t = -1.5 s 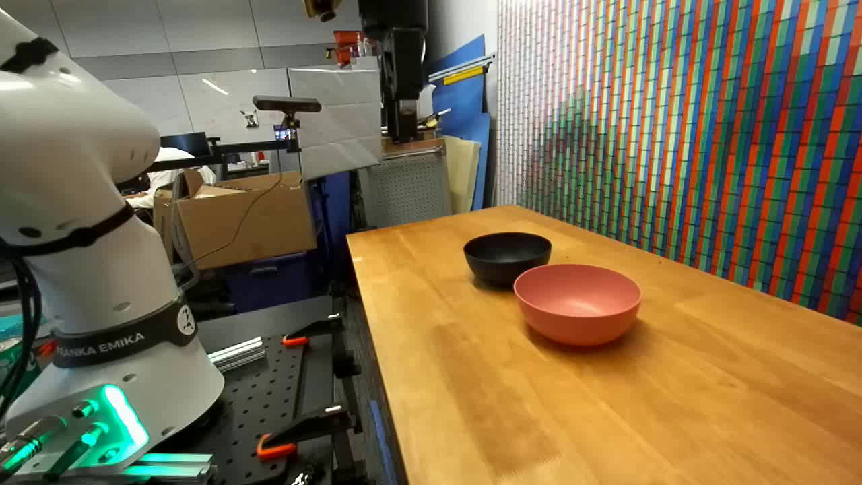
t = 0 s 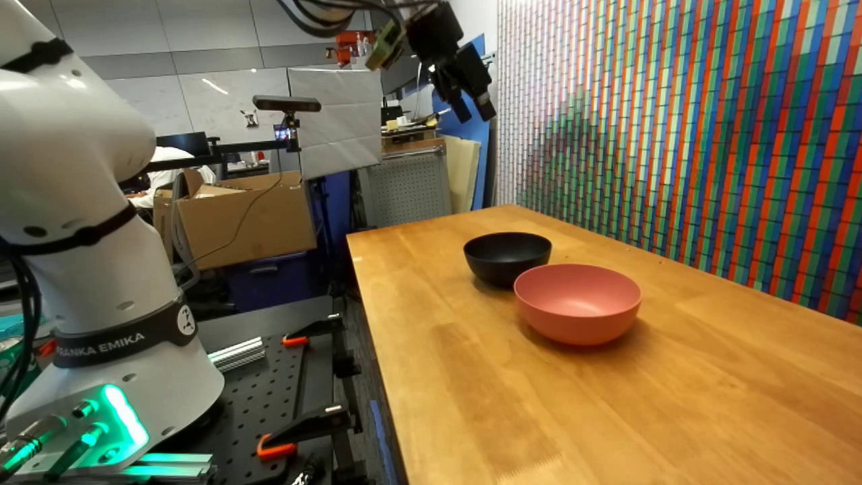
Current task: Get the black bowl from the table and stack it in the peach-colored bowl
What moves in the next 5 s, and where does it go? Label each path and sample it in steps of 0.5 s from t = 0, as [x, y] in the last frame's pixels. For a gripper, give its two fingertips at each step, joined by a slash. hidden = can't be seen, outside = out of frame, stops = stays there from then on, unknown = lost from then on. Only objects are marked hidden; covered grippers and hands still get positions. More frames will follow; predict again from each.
black bowl: [508, 259] [508, 259] [508, 259] [509, 258] [514, 255] [518, 252] [539, 241] [582, 218] [616, 199] [627, 189] [606, 213]
peach-colored bowl: [576, 304] [576, 304] [576, 304] [579, 305] [585, 307] [592, 309] stops
gripper: [490, 119]/[468, 122] [489, 182]/[467, 186] [522, 202]/[498, 210] [516, 273]/[497, 267] [527, 290]/[515, 283] [535, 272]/[531, 270] [559, 242]/[558, 242] [609, 215]/[607, 215] [669, 183]/[666, 184] [661, 185]/[659, 185] [636, 223]/[634, 222]

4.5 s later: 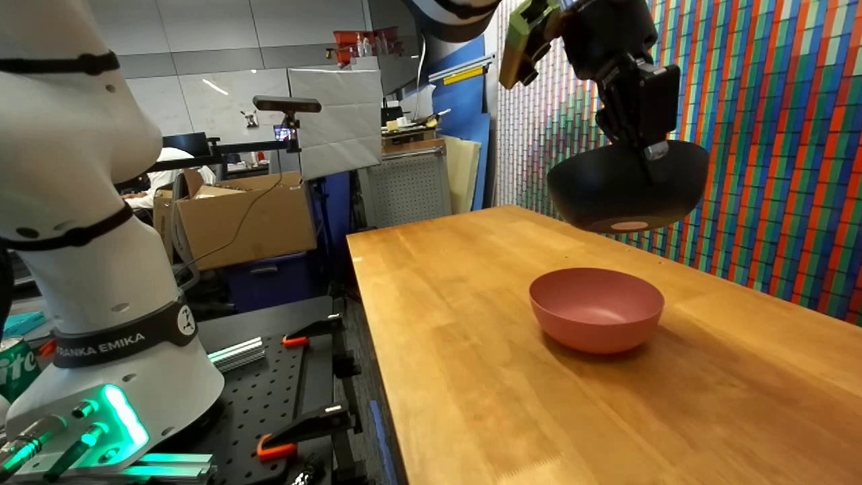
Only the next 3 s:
black bowl: [628, 187] [610, 209] [568, 254] [571, 262] [575, 273] [579, 284] [582, 294]
gripper: [664, 183]/[661, 184] [639, 218]/[637, 218] [586, 268]/[584, 267] [595, 276]/[593, 275] [640, 263]/[621, 251] [633, 220]/[603, 203] [648, 166]/[607, 166]

